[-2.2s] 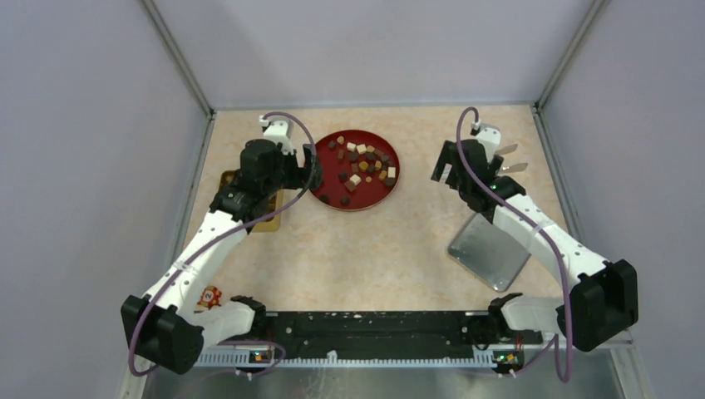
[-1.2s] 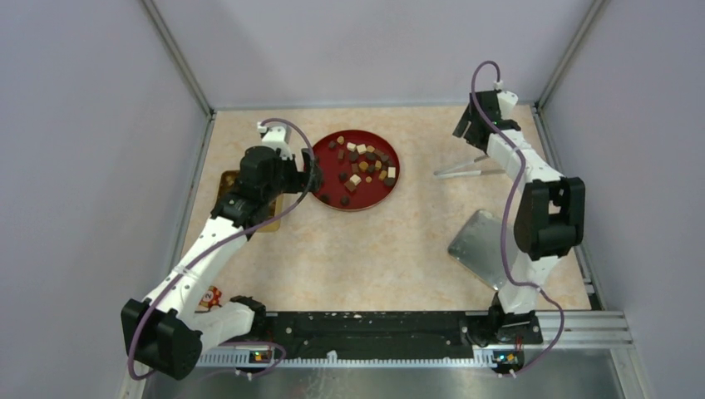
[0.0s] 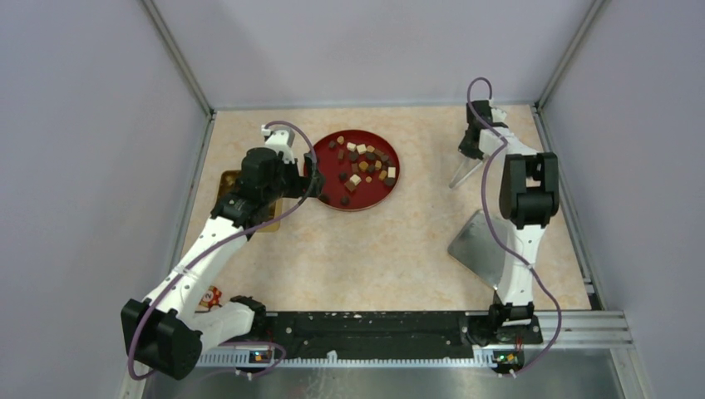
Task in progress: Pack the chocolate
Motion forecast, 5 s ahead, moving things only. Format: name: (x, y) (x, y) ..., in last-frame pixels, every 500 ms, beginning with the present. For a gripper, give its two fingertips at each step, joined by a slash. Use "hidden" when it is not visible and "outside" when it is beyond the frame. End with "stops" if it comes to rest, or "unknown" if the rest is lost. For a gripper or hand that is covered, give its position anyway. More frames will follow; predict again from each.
metal tongs: (483, 159) (449, 167) (404, 201) (392, 237) (388, 242) (388, 242) (388, 242) (388, 242) (387, 242) (384, 242) (369, 232)
robot's left gripper: (294, 177)/(324, 179) (294, 177)/(324, 177) (276, 157)/(309, 156) (287, 180)/(318, 181) (293, 186)/(323, 188) (328, 222)/(357, 232) (364, 244)/(392, 257) (364, 248)/(390, 259) (375, 245)/(393, 253) (384, 247)/(386, 247) (368, 232)/(368, 232)
robot's right gripper: (467, 156)/(468, 156) (451, 165)/(452, 166) (385, 204)/(386, 204) (389, 232)/(389, 232) (361, 222)/(386, 229) (438, 169)/(466, 180) (453, 180)/(482, 190) stops

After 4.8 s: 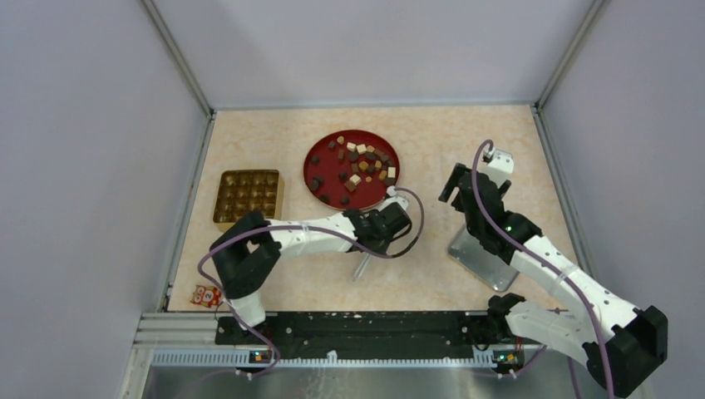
metal tongs: (380, 241) (347, 214) (343, 223) (330, 209) (329, 202) (337, 199) (343, 197) (342, 193) (333, 190) (304, 186) (257, 185)
robot's left gripper: (377, 245)/(377, 245) (347, 216)/(347, 216) (338, 225)/(345, 229) (323, 209)/(331, 211) (319, 209)/(330, 211) (325, 208)/(338, 211) (333, 203)/(347, 207) (335, 200)/(346, 204) (328, 194)/(339, 198) (299, 188)/(310, 189) (250, 192)/(262, 191)
robot's right gripper: (449, 183)/(477, 192) (454, 181)/(483, 190) (454, 181)/(482, 190) (454, 180)/(482, 190) (454, 180)/(482, 190) (451, 182)/(479, 191) (450, 183)/(478, 192) (450, 182)/(478, 192) (449, 182)/(477, 192) (446, 182)/(473, 191) (434, 183)/(461, 189)

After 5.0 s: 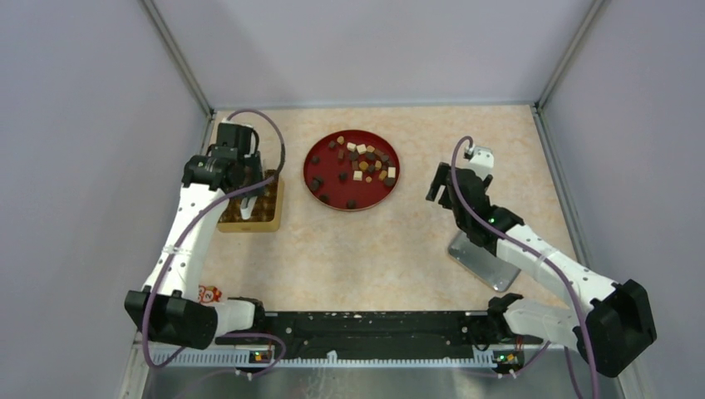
metal tongs: (254, 185) (247, 189) (240, 193) (237, 194) (251, 192) (296, 193) (317, 196) (325, 195) (322, 192) (293, 186) (251, 199)
robot's left gripper: (247, 193)/(260, 192) (228, 202)/(240, 198) (233, 201)/(245, 197) (233, 203)/(246, 198) (246, 195)/(252, 193) (304, 199)/(309, 199) (317, 199)/(328, 200) (318, 200)/(330, 202) (323, 193)/(331, 194) (283, 184)/(291, 184) (250, 205)/(258, 203)
robot's right gripper: (434, 183)/(461, 189) (431, 183)/(458, 189) (430, 183)/(457, 189) (430, 184)/(456, 189) (429, 184)/(455, 190) (428, 183)/(454, 190) (429, 185)/(455, 191) (430, 186)/(456, 192) (430, 186)/(456, 192) (427, 189)/(453, 195) (422, 190)/(447, 195)

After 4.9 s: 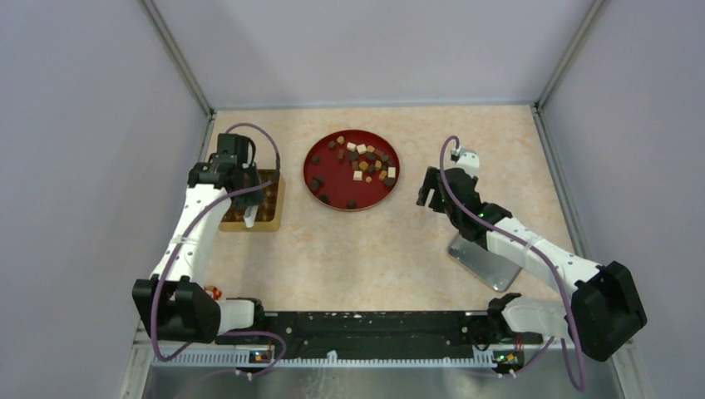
metal tongs: (251, 198) (250, 201) (249, 196) (286, 193) (326, 196) (339, 193) (340, 192) (325, 188) (278, 190) (241, 205) (241, 214)
robot's left gripper: (252, 205)/(260, 203) (247, 209)/(255, 207) (249, 207)/(255, 205) (282, 192)/(287, 191) (328, 199)/(336, 200) (333, 195)/(344, 197) (336, 193)/(346, 194) (322, 191)/(332, 192) (271, 187)/(282, 187) (236, 209)/(246, 206) (235, 218)/(245, 215)

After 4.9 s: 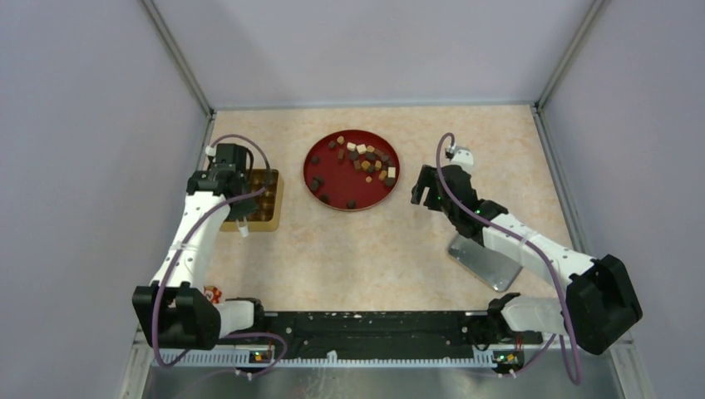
metal tongs: (241, 214) (241, 213) (272, 189) (328, 182) (342, 182) (345, 184) (346, 185) (333, 184) (294, 195) (265, 210) (253, 222)
robot's left gripper: (235, 217)/(245, 214) (238, 216)/(244, 214) (272, 191)/(276, 191) (328, 186)/(333, 186) (337, 186)/(347, 187) (338, 187)/(351, 188) (341, 184)/(352, 184) (329, 187)/(340, 188) (282, 194)/(294, 194) (247, 214)/(259, 211) (247, 222)/(259, 219)

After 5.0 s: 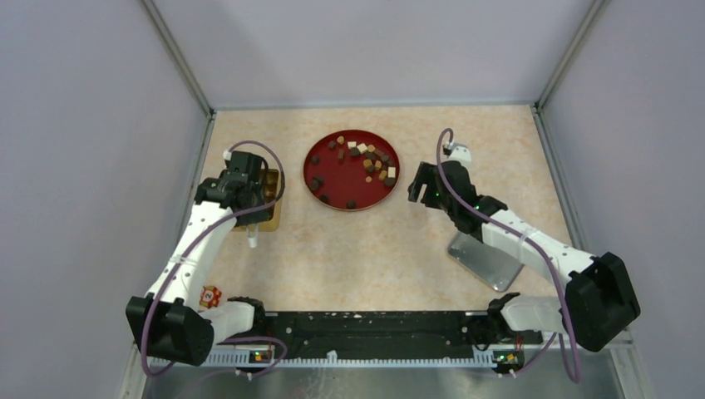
metal tongs: (253, 223) (252, 220) (266, 200) (316, 186) (325, 183) (329, 175) (320, 172) (259, 178) (234, 190) stops
robot's left gripper: (247, 222)/(259, 220) (246, 222)/(258, 220) (266, 202)/(271, 201) (316, 186)/(321, 186) (319, 187)/(330, 187) (326, 174)/(336, 174) (321, 175)/(329, 175) (251, 181)/(259, 179) (232, 192)/(239, 189) (240, 190)/(247, 187) (238, 190)/(245, 187)

